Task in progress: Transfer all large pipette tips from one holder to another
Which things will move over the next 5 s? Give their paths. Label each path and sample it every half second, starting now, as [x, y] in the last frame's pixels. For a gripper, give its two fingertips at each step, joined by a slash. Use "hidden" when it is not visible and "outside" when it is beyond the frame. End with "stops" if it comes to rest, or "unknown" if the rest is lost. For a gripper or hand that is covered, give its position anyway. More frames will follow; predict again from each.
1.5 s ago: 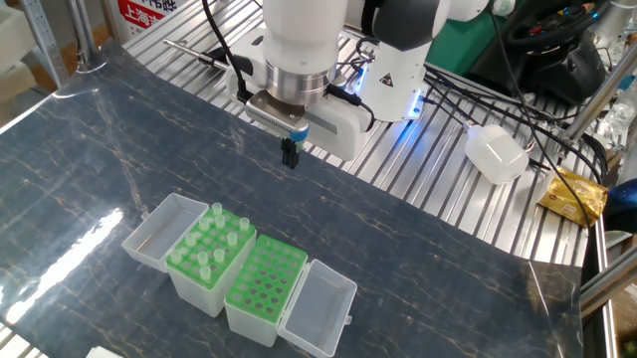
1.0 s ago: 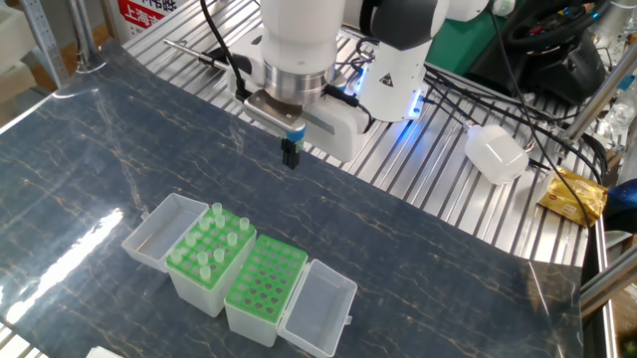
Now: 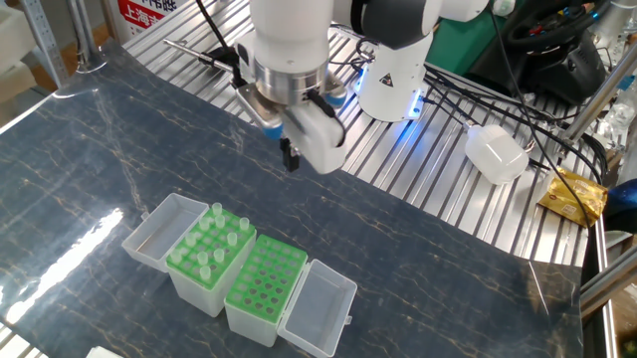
gripper: [292, 167]/[292, 167] [281, 182]/[281, 182] [277, 186]/[277, 186] [264, 195]/[264, 195] [260, 195]/[260, 195] [261, 196]/[261, 196] [261, 196]/[261, 196] [261, 197]/[261, 197] [253, 210]/[253, 210] [245, 218]/[245, 218] [241, 223]/[241, 223]

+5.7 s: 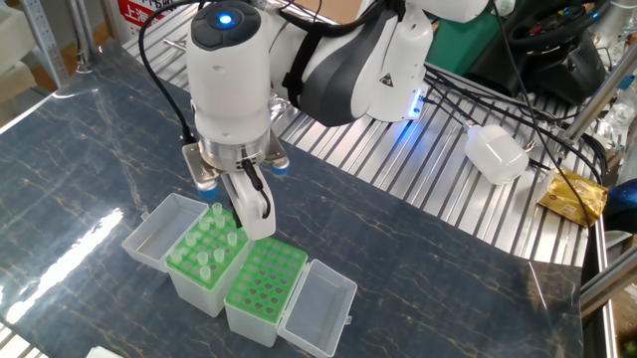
gripper: [242, 223]/[242, 223] [242, 223]/[242, 223] [242, 223]/[242, 223] [234, 206]/[252, 245] [237, 210]/[254, 250] stops

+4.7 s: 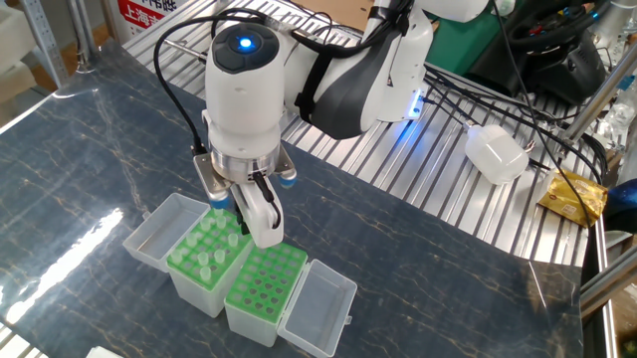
clear large pipette tip: hidden hidden [246, 230] [246, 226] [246, 222] [247, 216] [249, 203] [253, 194] [264, 201] [278, 209] [292, 218]
gripper: [238, 209]/[256, 248] [243, 219]/[251, 238] [245, 216]/[247, 219] [245, 212]/[246, 215] [245, 201]/[247, 205] [246, 196]/[247, 200] [245, 176]/[247, 179] [248, 167]/[250, 171] [258, 172]/[259, 176] [272, 182]/[273, 186] [288, 191]/[289, 195]

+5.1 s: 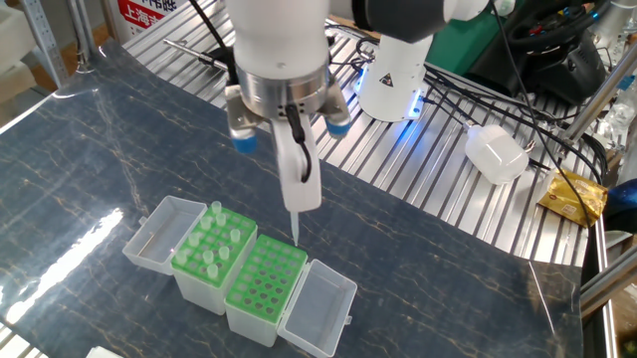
clear large pipette tip: [295, 220] [301, 224] [300, 225] [294, 228] [295, 229] [297, 237] [298, 241] [296, 243] [296, 246] [297, 255] [297, 260]
gripper: [292, 193]/[292, 197] [300, 199]/[301, 203] [299, 200]/[300, 204] [294, 203]/[295, 207] [294, 204]/[295, 207] [297, 208]/[297, 212] [299, 214]/[300, 218] [296, 219]/[297, 223] [297, 224]/[298, 228] stops

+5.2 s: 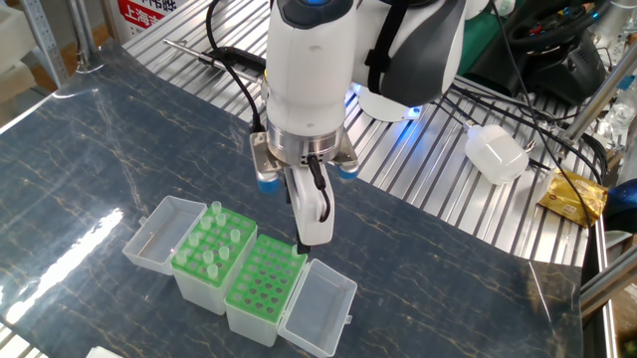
gripper: [298, 225]/[299, 228] [286, 207]/[297, 252] [276, 209]/[287, 254] [269, 211]/[281, 255] [260, 212]/[272, 256] [247, 214]/[261, 256] [239, 214]/[253, 255] [236, 219]/[250, 259] [236, 219]/[250, 259] [236, 219]/[250, 259] [241, 237]/[243, 243]

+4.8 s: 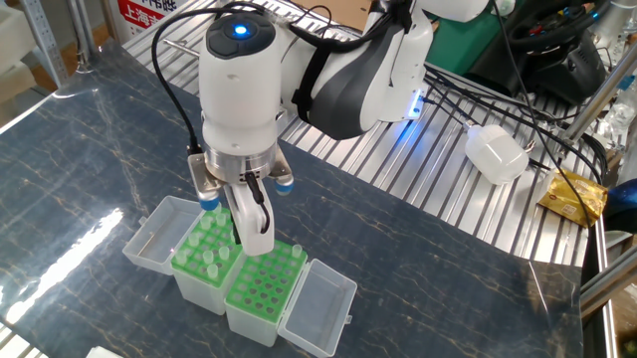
gripper: [236, 219]/[250, 259] [239, 241]/[239, 241] [237, 240]/[237, 240] [237, 236]/[237, 236] [237, 236]/[237, 236] [237, 236]/[237, 236] [237, 236]/[237, 236] [232, 216]/[244, 257] stops

